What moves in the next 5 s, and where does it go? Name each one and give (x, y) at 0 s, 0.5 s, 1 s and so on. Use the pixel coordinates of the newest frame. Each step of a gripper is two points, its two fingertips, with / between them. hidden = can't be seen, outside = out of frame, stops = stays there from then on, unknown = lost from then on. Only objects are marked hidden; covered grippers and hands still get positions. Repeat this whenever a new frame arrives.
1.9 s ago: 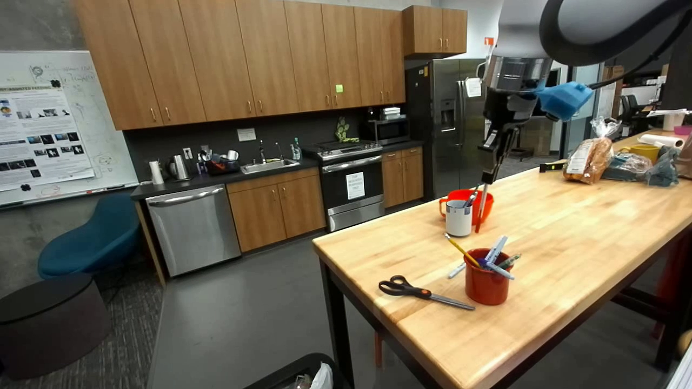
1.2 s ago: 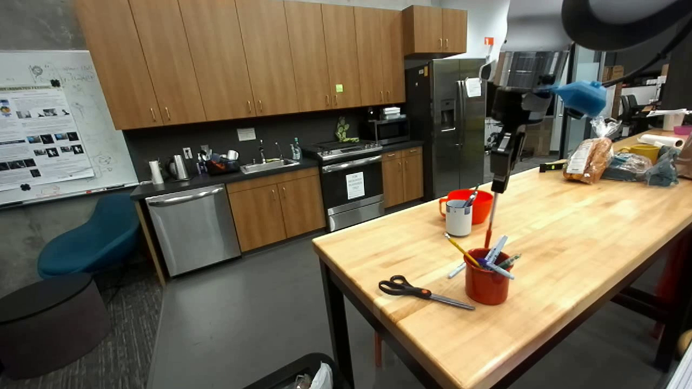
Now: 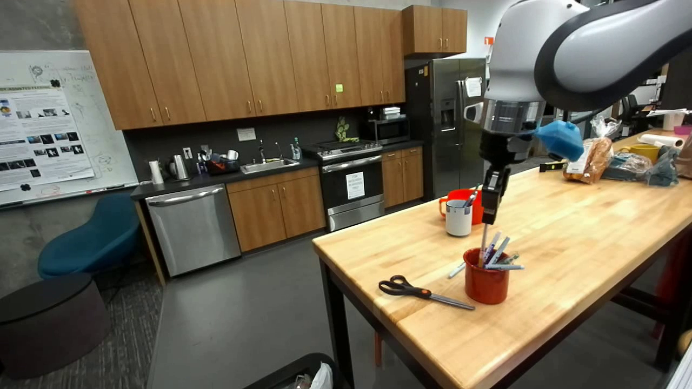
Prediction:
red-capped marker: (482, 247) (487, 260) (487, 265) stops
gripper: (488, 221)/(487, 224) (490, 236)/(489, 239) (492, 232)/(488, 243) (486, 213)/(479, 234) (479, 201)/(462, 219) (485, 209)/(457, 221) (490, 225)/(454, 233) (500, 235)/(461, 237) (500, 245)/(461, 243) (493, 249)/(457, 243) (491, 254)/(457, 248)

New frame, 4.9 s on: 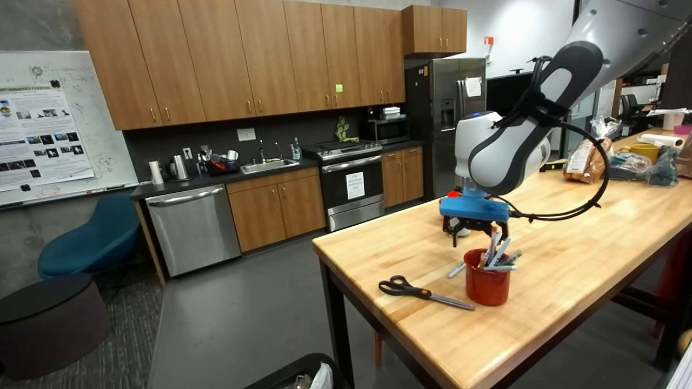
green-capped marker: (463, 266) (464, 266) (461, 263) (458, 249) (454, 229) (454, 213) (462, 211) (470, 210) (468, 214) (462, 252) (434, 260)
gripper: (492, 253)/(457, 247) (481, 255)/(461, 251) (472, 252)/(468, 251) (465, 230)/(461, 230) (456, 203)/(452, 203) (453, 181)/(449, 181) (464, 179)/(460, 180) (461, 177)/(456, 178) (460, 175)/(456, 176) (459, 182)/(455, 184) (466, 194)/(454, 199)

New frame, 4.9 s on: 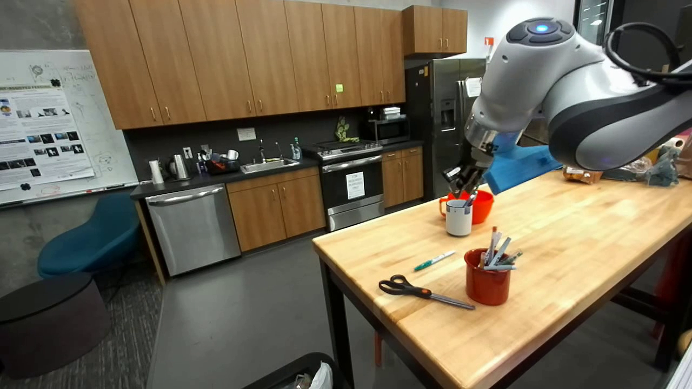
green-capped marker: (435, 260) (429, 259) (429, 259) (429, 259) (429, 259) (429, 259) (429, 259) (429, 259) (429, 259) (426, 254) (416, 240)
gripper: (464, 191)/(455, 195) (472, 201)/(450, 213) (457, 200)/(443, 219) (444, 201)/(446, 224) (428, 210)/(442, 232) (411, 227)/(430, 248) (410, 239)/(430, 258) (407, 246)/(428, 265) (408, 255)/(425, 270) (411, 260)/(414, 263) (401, 242)/(403, 245)

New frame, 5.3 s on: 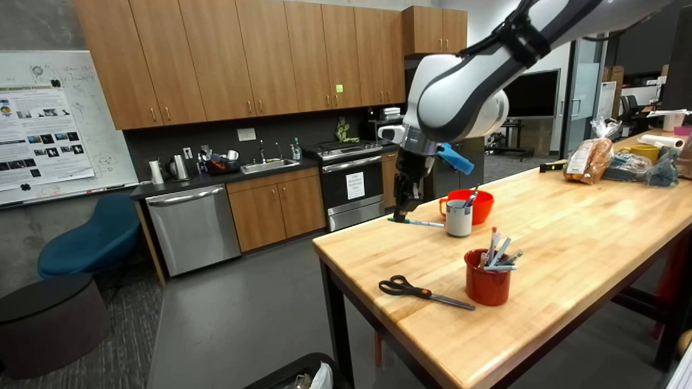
green-capped marker: (415, 223) (419, 207) (436, 213) (452, 226) (464, 240) (472, 250) (466, 249) (468, 250) (474, 253) (476, 258) (479, 265)
gripper: (397, 221)/(398, 223) (399, 197)/(399, 199) (416, 203)/(415, 204) (432, 215)/(432, 216) (442, 229)/(443, 229) (452, 241)/(455, 242) (448, 239)/(451, 239) (443, 234)/(447, 234) (454, 241)/(457, 241) (458, 248)/(462, 248) (450, 241)/(464, 240)

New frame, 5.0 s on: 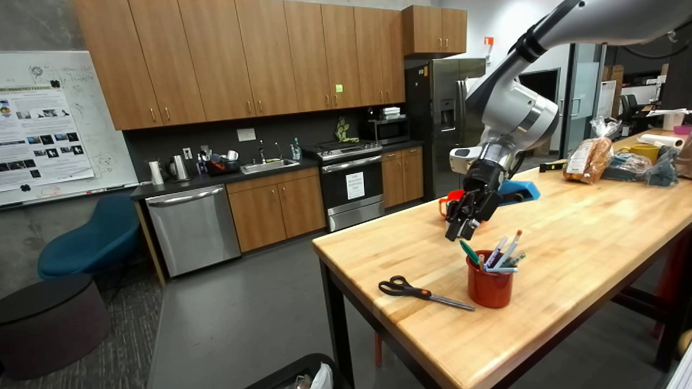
gripper: (450, 241)/(464, 240) (433, 208)/(451, 211) (424, 179)/(424, 187) (435, 170)/(423, 180) (469, 171)/(449, 181) (494, 174)/(465, 182) (499, 185)/(465, 186) (483, 182)/(452, 177) (485, 188)/(454, 184) (479, 191)/(460, 189) (467, 190)/(465, 190)

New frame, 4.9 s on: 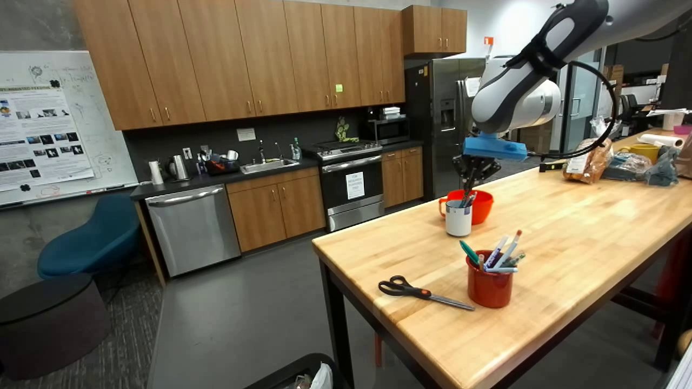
gripper: (469, 190)/(465, 190) (460, 184)/(458, 184) (467, 169)/(466, 169) (479, 159)/(474, 159) (492, 172)/(471, 173) (496, 183)/(466, 182) (489, 191)/(460, 189) (478, 194)/(462, 192) (467, 191)/(464, 191) (464, 187)/(461, 187) (471, 172)/(468, 172)

